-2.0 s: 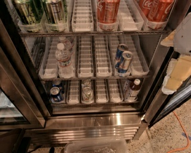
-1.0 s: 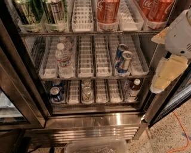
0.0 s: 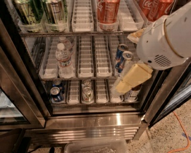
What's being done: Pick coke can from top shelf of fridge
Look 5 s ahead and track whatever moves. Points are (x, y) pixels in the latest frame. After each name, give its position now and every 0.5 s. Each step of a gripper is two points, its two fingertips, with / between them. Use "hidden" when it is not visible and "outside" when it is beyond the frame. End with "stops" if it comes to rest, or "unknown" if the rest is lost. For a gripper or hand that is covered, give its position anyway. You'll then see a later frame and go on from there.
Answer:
robot gripper: (115, 93)/(129, 37) (103, 90)/(123, 33) (90, 88)/(117, 29) (89, 70)/(125, 25) (96, 53)/(139, 19) (96, 47)/(143, 14) (97, 44)/(145, 12) (97, 40)/(147, 11) (96, 33)/(148, 8) (91, 28)/(145, 8) (84, 27)/(134, 10)

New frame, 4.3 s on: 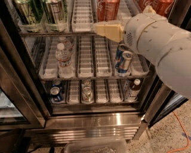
red Coca-Cola can: (110, 14) (110, 14) (110, 14) (110, 14) (110, 14) (110, 14) (110, 14) (109, 13) (109, 13) (110, 11) (112, 7)
robot gripper: (94, 28)/(148, 7) (86, 27)/(138, 9) (84, 25)/(132, 8) (84, 21)/(129, 5) (85, 18)/(126, 2) (86, 13)/(124, 0) (92, 9)/(122, 0) (96, 6)/(120, 0) (97, 5)/(120, 0) (97, 4)/(121, 0) (97, 0)/(123, 0)

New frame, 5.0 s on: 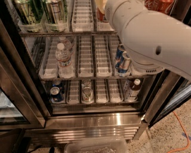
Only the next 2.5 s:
red Coca-Cola can: (112, 7) (118, 9) (124, 12) (126, 48) (129, 84) (126, 85)
robot gripper: (97, 0)/(123, 0) (103, 1)/(130, 0) (109, 2)/(137, 0) (114, 41)/(139, 36) (118, 80)/(141, 73) (115, 81)/(137, 74)

